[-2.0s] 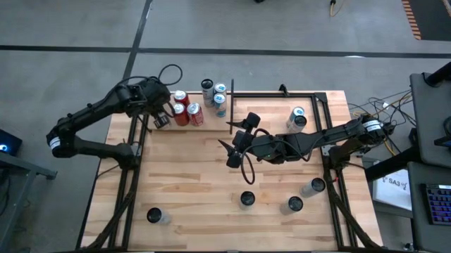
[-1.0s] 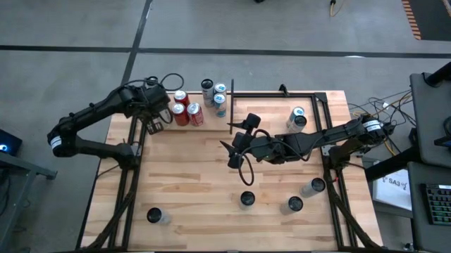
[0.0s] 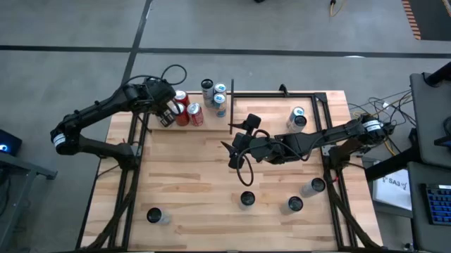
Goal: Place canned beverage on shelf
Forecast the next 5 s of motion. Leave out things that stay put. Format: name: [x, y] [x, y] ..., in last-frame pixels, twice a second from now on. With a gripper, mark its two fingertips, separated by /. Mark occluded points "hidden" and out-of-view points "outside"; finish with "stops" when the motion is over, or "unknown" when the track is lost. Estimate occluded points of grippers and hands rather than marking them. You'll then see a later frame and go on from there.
robot's left gripper: [163, 105]/[163, 105] [162, 106]/[162, 106] [164, 112]/[164, 112] [159, 108]/[159, 108] [161, 118]/[161, 118] [152, 112]/[152, 112] [161, 114]/[161, 114] [164, 116]/[164, 116] [164, 100]/[164, 100] [167, 105]/[167, 105] [163, 107]/[163, 107]

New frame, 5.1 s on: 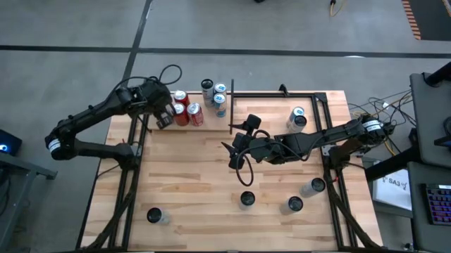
robot's right gripper: [222, 141]/[228, 126] [222, 141]/[228, 126] [222, 141]/[228, 126] [222, 141]/[228, 126] [222, 141]/[228, 126] [222, 141]/[228, 126] [222, 141]/[228, 126] [222, 139]/[228, 124] [224, 135]/[228, 127] [227, 133]/[227, 132] [226, 132]/[226, 132]

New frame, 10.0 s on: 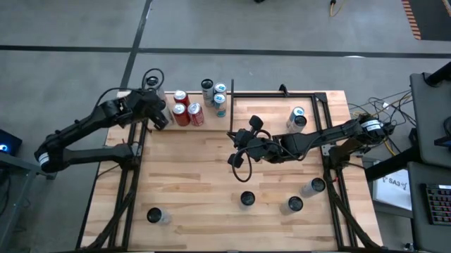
tall silver can with black lid: [165, 113] [165, 113] [165, 113] [165, 114] [165, 118] [162, 127] [159, 136] [155, 151] [152, 166] stops
robot's left gripper: [160, 108]/[160, 108] [162, 108]/[162, 108] [163, 106]/[163, 106] [166, 108]/[166, 108] [167, 109]/[167, 109] [166, 110]/[166, 110] [162, 110]/[162, 110] [158, 121]/[158, 121] [163, 144]/[163, 144] [153, 164]/[153, 164] [150, 161]/[150, 161]

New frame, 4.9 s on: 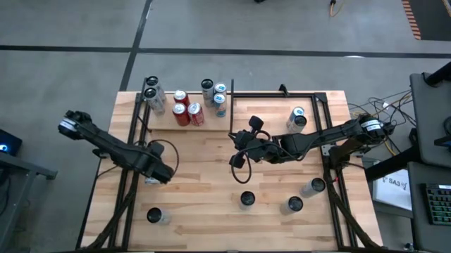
tall silver can with black lid: [152, 166] [152, 166] [153, 166] [154, 167] [160, 168] [169, 166] [185, 149] [187, 155] [187, 163] [193, 157] [202, 157]
robot's left gripper: [152, 162]/[152, 162] [150, 159]/[153, 161] [144, 157]/[156, 162] [150, 161]/[162, 166] [161, 166]/[171, 171] [167, 164]/[175, 169] [185, 144]/[191, 153] [197, 159]/[196, 174] [194, 158]/[193, 173] [200, 151]/[201, 166] [207, 150]/[209, 164]
robot's right gripper: [228, 134]/[228, 134] [228, 134]/[228, 134] [228, 134]/[228, 134] [228, 134]/[228, 134] [228, 134]/[228, 134] [229, 135]/[229, 135] [224, 142]/[224, 142] [215, 152]/[215, 152] [213, 157]/[213, 153] [207, 165]/[209, 147] [205, 169]/[206, 150]

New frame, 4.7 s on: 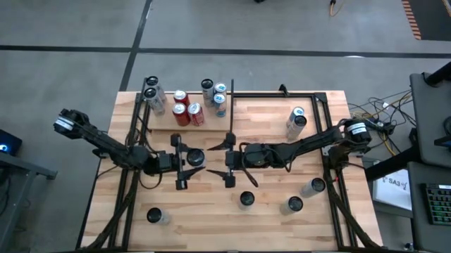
tall silver can with black lid: [197, 157] [206, 157] [211, 157] [213, 143] [215, 138] [212, 136] [189, 123] [164, 118] [159, 118] stops
robot's left gripper: [203, 151]/[205, 166] [211, 150]/[213, 165] [215, 150]/[218, 167] [204, 135]/[211, 153] [210, 131]/[220, 148] [212, 130]/[220, 141] [185, 114]/[195, 122] [157, 111]/[168, 115] [152, 112]/[163, 115] stops
robot's right gripper: [206, 169]/[207, 150] [204, 167]/[205, 149] [203, 164]/[204, 151] [211, 142]/[216, 131] [212, 141]/[217, 130] [211, 141]/[217, 130] [212, 142]/[220, 127] stops

